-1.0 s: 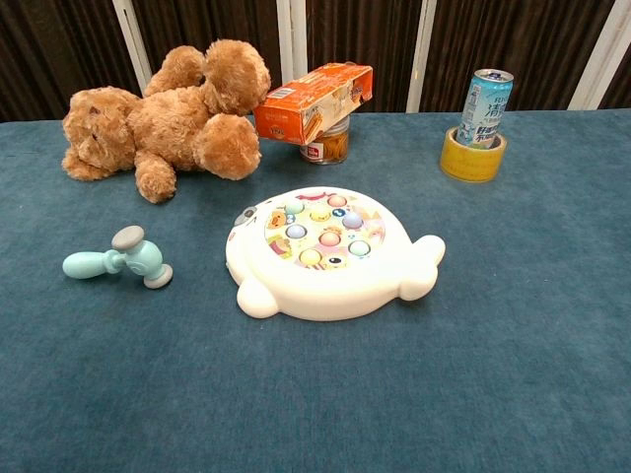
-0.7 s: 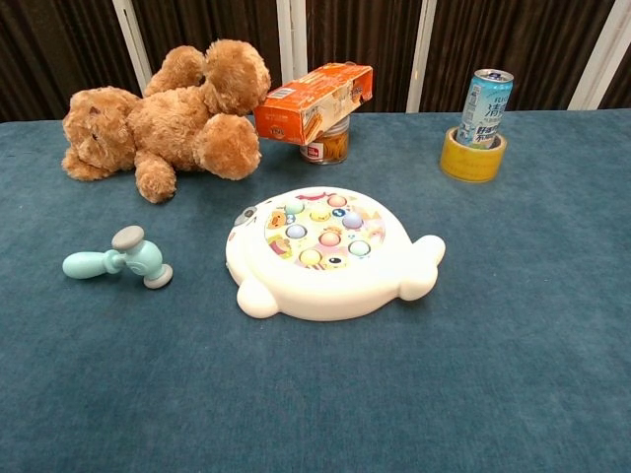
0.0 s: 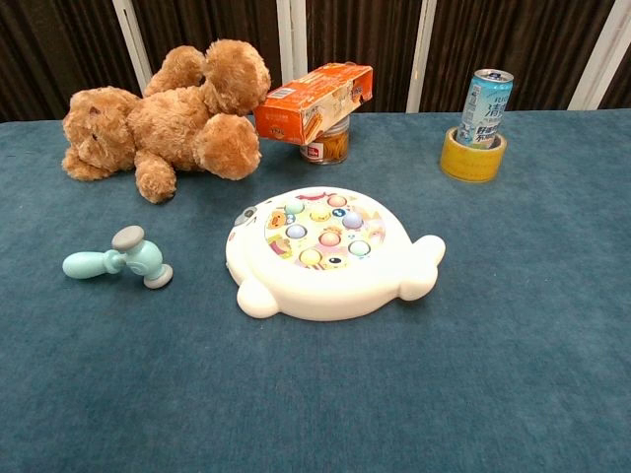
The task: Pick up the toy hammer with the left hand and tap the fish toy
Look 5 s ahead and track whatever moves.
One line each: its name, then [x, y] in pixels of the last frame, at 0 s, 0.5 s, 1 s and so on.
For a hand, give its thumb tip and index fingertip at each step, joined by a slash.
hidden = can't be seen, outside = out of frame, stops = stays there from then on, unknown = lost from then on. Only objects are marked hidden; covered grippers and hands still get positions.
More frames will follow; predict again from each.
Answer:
light blue toy hammer: [122, 259] [122, 259] [122, 259] [122, 259] [122, 259] [123, 256] [128, 244] [137, 206] [166, 173] [235, 159] [259, 168]
left robot hand: outside outside [73, 254]/[90, 215] [114, 262]/[125, 233] [119, 273]/[128, 239] [122, 267]/[130, 242] [127, 253]/[131, 234] [136, 219]/[131, 199] [164, 185]/[157, 166] [236, 169]/[226, 150] [259, 177]/[250, 156]

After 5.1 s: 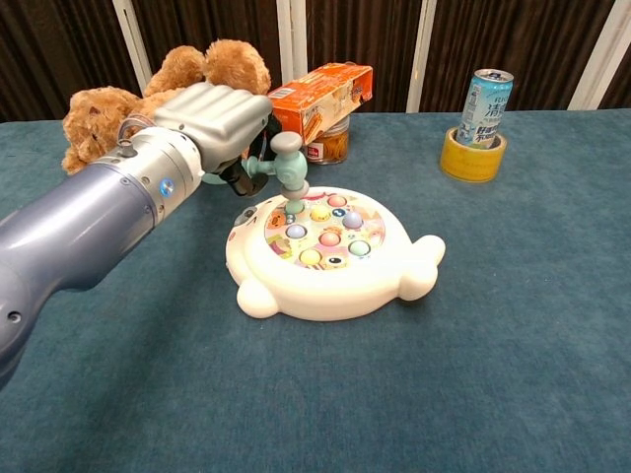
light blue toy hammer: [264, 169] [268, 171] [269, 178] [282, 174] [293, 174] [291, 185] [274, 172] [213, 151] [106, 195] [107, 234] [121, 248]
left robot hand: [264, 178]/[255, 158] [268, 180]/[260, 159] [269, 187]/[264, 166] [282, 183]/[277, 163] [293, 184]/[288, 163] [291, 196]/[286, 174] [274, 183]/[268, 161] [215, 162]/[207, 140] [106, 207]/[98, 187] [106, 244]/[98, 225] [119, 264]/[114, 240]

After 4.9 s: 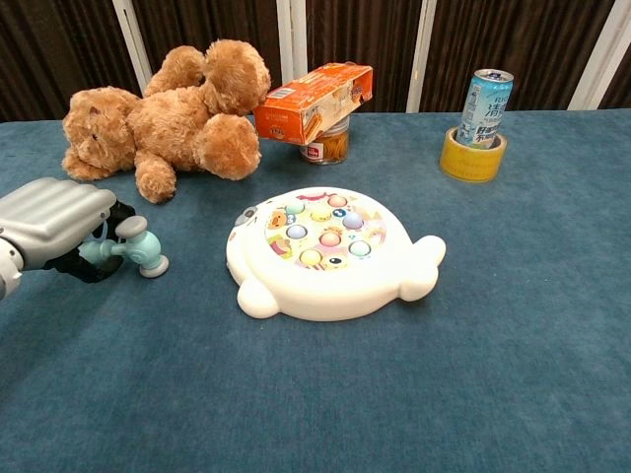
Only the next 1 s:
left robot hand: [120, 260]/[113, 240] [113, 279]/[115, 237] [103, 277]/[134, 192]

